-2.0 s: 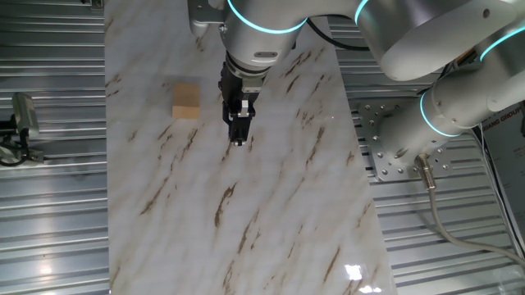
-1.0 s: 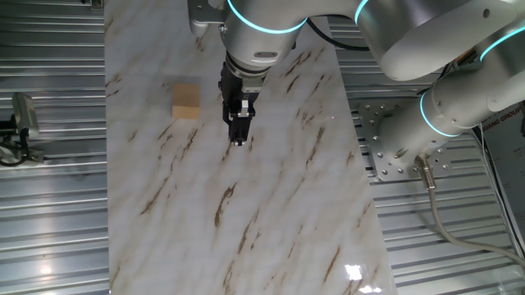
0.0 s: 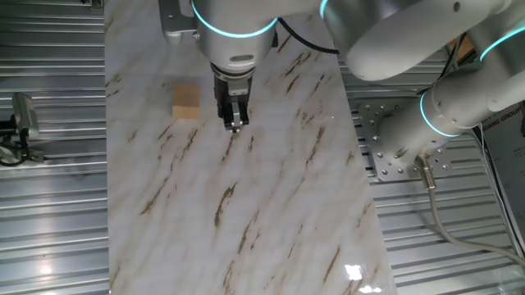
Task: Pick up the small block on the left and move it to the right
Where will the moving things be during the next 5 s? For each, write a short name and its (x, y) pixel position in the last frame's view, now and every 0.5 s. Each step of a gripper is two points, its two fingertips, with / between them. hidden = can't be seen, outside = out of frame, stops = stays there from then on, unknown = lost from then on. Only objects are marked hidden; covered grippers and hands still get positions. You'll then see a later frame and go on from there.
gripper: (231, 129)/(227, 107) (230, 118)/(230, 118) (231, 118)/(231, 118) (230, 118)/(230, 118) (230, 118)/(230, 118) (231, 118)/(231, 118) (230, 118)/(230, 118) (230, 118)/(230, 118) (230, 118)/(230, 118) (231, 116)/(231, 116) (230, 107)/(230, 107)

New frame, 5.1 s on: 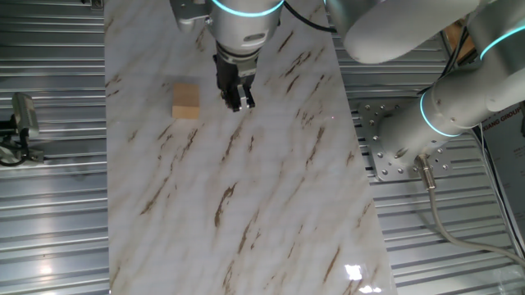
gripper: (231, 105)/(231, 105) (231, 93)/(231, 93) (226, 88)/(226, 88) (230, 87)/(230, 87) (240, 88)/(240, 88) (217, 86)/(217, 86) (209, 86)/(209, 86) stops

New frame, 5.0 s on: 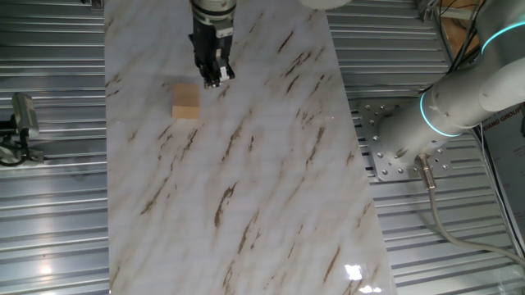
gripper: (210, 88)/(210, 88) (208, 88)/(208, 88) (209, 87)/(209, 87) (206, 86)/(206, 86) (190, 80)/(190, 80) (179, 84)/(179, 84) (177, 87)/(177, 87) (176, 89)/(176, 89) (177, 89)/(177, 89) (177, 96)/(174, 86) (179, 105)/(172, 78)

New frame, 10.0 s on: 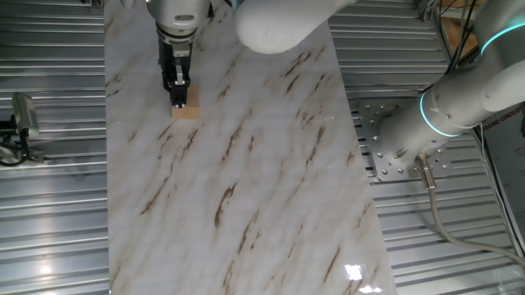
small wooden block: (186, 101) (186, 101) (186, 101) (185, 100) (187, 99) (188, 98) (181, 101) (173, 105) (168, 110) (170, 125) (169, 138)
gripper: (176, 106)/(169, 77) (179, 109)/(173, 81) (178, 113)/(173, 85) (181, 114)/(175, 85) (182, 115)/(177, 92) (181, 111)/(175, 90) (175, 109)/(169, 88) (161, 109)/(155, 88) (161, 122)/(157, 100) (163, 136)/(161, 112) (161, 149)/(161, 125)

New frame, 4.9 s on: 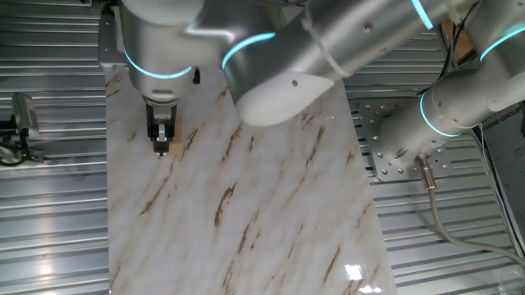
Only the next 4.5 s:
small wooden block: (169, 136) (170, 147) (167, 149) (166, 151) (161, 153) (160, 154) (160, 154) (161, 153) (162, 151) (162, 149)
gripper: (161, 146)/(160, 122) (161, 157)/(161, 132) (158, 161)/(159, 136) (155, 162)/(157, 138) (152, 164)/(154, 139) (151, 164)/(153, 139) (150, 165)/(151, 140) (151, 165)/(150, 140) (155, 164)/(149, 139) (156, 164)/(147, 141)

